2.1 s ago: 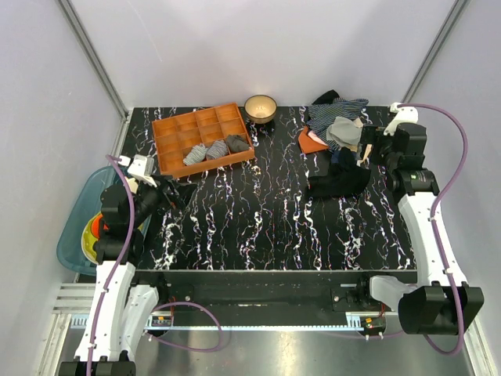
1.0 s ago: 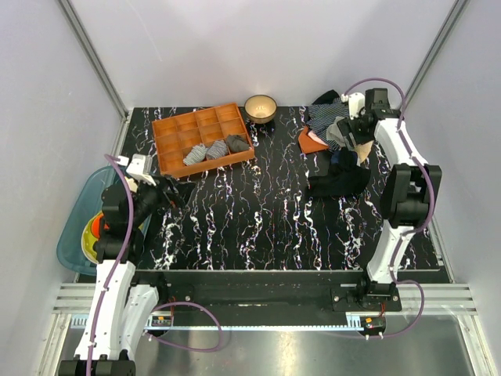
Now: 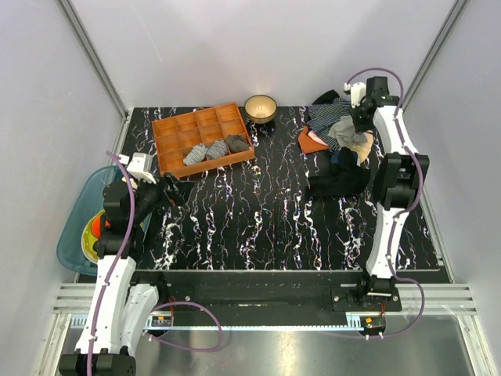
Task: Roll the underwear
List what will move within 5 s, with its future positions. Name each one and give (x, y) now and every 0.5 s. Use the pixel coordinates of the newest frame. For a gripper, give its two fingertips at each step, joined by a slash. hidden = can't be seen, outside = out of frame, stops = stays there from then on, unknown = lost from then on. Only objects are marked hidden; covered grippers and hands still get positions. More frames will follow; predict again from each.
grey underwear: (347, 132) (350, 108) (294, 183) (276, 214) (277, 214) (280, 216) (287, 219) (290, 221) (293, 222) (287, 221) (265, 216)
robot's left gripper: (170, 179)/(193, 182) (171, 179)/(193, 182) (182, 178)/(202, 185) (227, 205)/(241, 216) (250, 212)/(262, 217) (255, 219)/(255, 219) (302, 252)/(309, 260) (256, 195)/(271, 201) (252, 197)/(266, 203) (250, 207)/(250, 207) (216, 196)/(226, 199)
robot's right gripper: (358, 131)/(358, 131) (356, 105)/(356, 105) (292, 187)/(298, 181) (299, 209)/(302, 198) (301, 208)/(304, 196) (305, 205)/(308, 194) (322, 194)/(327, 183) (320, 197)/(325, 188) (311, 208)/(315, 198) (311, 209)/(315, 199) (300, 241)/(296, 227)

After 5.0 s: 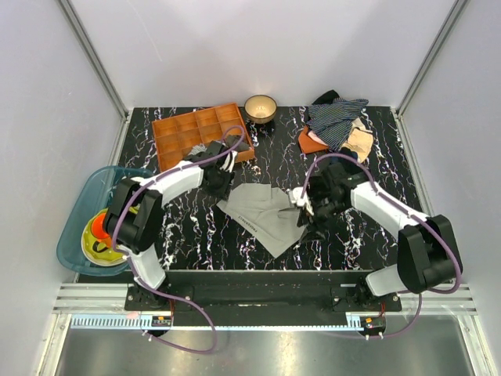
grey underwear: (265, 216) (265, 216) (265, 218) (266, 218) (267, 218) (271, 225) (272, 227) (272, 227) (272, 227) (275, 228) (279, 229)
robot's left gripper: (216, 196)/(226, 199) (192, 169)/(218, 179) (209, 200)/(228, 214) (223, 210)/(238, 227) (216, 209)/(235, 224) (206, 202)/(228, 208) (214, 210)/(229, 213) (226, 217)/(231, 218) (226, 209)/(235, 210) (232, 210)/(232, 210) (240, 209)/(240, 209)
robot's right gripper: (300, 241)/(297, 226) (294, 252)/(286, 240) (294, 249)/(294, 249) (302, 257)/(299, 252) (295, 247)/(294, 246) (301, 254)/(301, 254) (287, 238)/(283, 228) (282, 219)/(280, 210) (282, 218)/(281, 209) (284, 216)/(282, 207) (286, 214)/(285, 205)

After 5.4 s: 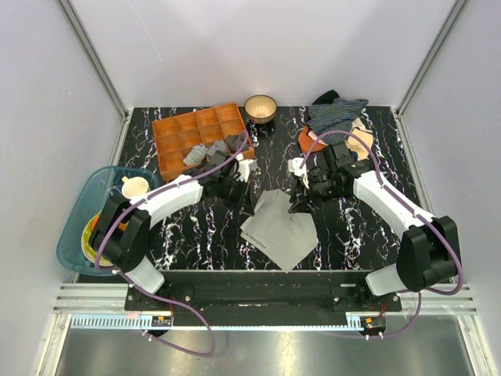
robot's left gripper: (254, 214)/(254, 214) (277, 224)/(277, 224) (290, 235)/(290, 235) (294, 241)/(294, 241) (296, 244)/(296, 244) (296, 246)/(296, 246) (297, 249)/(297, 249) (297, 250)/(299, 250) (288, 249)/(296, 251) (249, 224)/(265, 228) (263, 233)/(269, 235)
robot's right gripper: (289, 211)/(289, 202) (294, 206)/(294, 196) (295, 205)/(296, 196) (296, 207)/(297, 197) (298, 208)/(298, 199) (298, 210)/(299, 201) (299, 212)/(300, 204) (300, 213)/(300, 205) (303, 211)/(303, 202) (308, 223)/(306, 208) (303, 219)/(301, 205)

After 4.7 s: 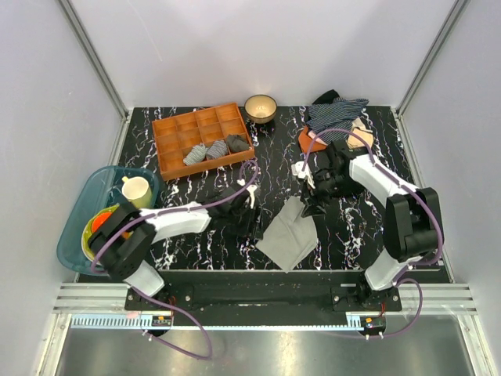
grey underwear: (290, 235) (285, 235) (278, 234) (269, 231) (264, 229) (264, 229) (264, 229) (264, 227) (266, 224) stops
robot's left gripper: (248, 234)/(262, 237) (264, 237)/(267, 237) (257, 232)/(257, 232) (235, 215)/(241, 216) (196, 182)/(214, 187) (177, 194)/(199, 203) (173, 195)/(197, 205) (173, 195)/(197, 205) (173, 195)/(197, 205) (173, 195)/(197, 205) (177, 195)/(202, 207)
robot's right gripper: (302, 216)/(300, 202) (303, 219)/(301, 204) (303, 219)/(301, 204) (290, 250)/(281, 235) (278, 254)/(269, 240) (275, 249)/(272, 245) (275, 247)/(275, 247) (270, 235)/(270, 235) (265, 223)/(265, 223) (262, 216)/(262, 216) (266, 210)/(265, 200)

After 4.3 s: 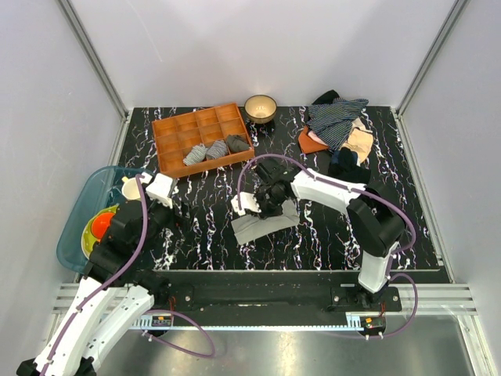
grey underwear: (266, 222) (266, 222) (266, 222) (266, 222) (267, 222) (261, 220) (250, 214) (244, 211) stops
robot's left gripper: (173, 195)/(197, 205) (174, 195)/(198, 205) (215, 204)/(234, 215) (264, 200)/(274, 211) (264, 213)/(270, 220) (267, 215)/(267, 215) (243, 209)/(243, 209) (236, 207)/(236, 207) (214, 191)/(223, 187) (177, 182)/(203, 188) (175, 185)/(201, 193)
robot's right gripper: (262, 217)/(262, 217) (264, 215)/(263, 210) (280, 187)/(284, 173) (298, 192)/(303, 177) (299, 192)/(302, 177) (299, 192)/(303, 178) (300, 193)/(303, 179) (294, 208)/(295, 193) (274, 246)/(266, 229) (261, 245)/(254, 231) (253, 242)/(248, 228)

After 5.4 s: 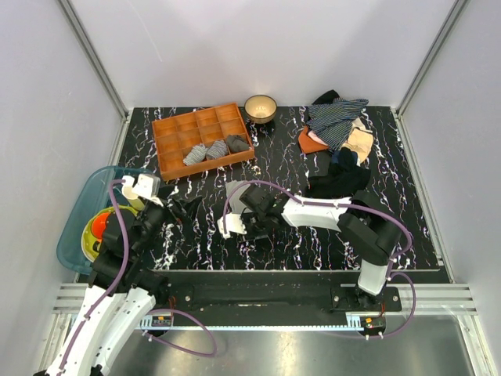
grey underwear: (243, 209) (249, 213) (254, 217) (257, 216) (254, 214) (253, 212) (253, 212) (254, 209) (258, 207) stops
robot's left gripper: (176, 186)/(201, 195) (181, 189)/(204, 202) (205, 209)/(217, 234) (252, 237)/(256, 265) (260, 233)/(264, 259) (261, 230)/(265, 251) (262, 234)/(263, 240) (260, 235)/(260, 235) (256, 231)/(256, 231) (259, 226)/(259, 226) (258, 225)/(258, 225)
robot's right gripper: (250, 237)/(248, 228) (250, 234)/(250, 234) (262, 244)/(262, 244) (267, 238)/(267, 238) (268, 236)/(268, 236) (267, 235)/(267, 235) (267, 235)/(267, 235) (269, 233)/(268, 231) (282, 207)/(282, 204) (284, 229)/(282, 224) (267, 236)/(265, 232)

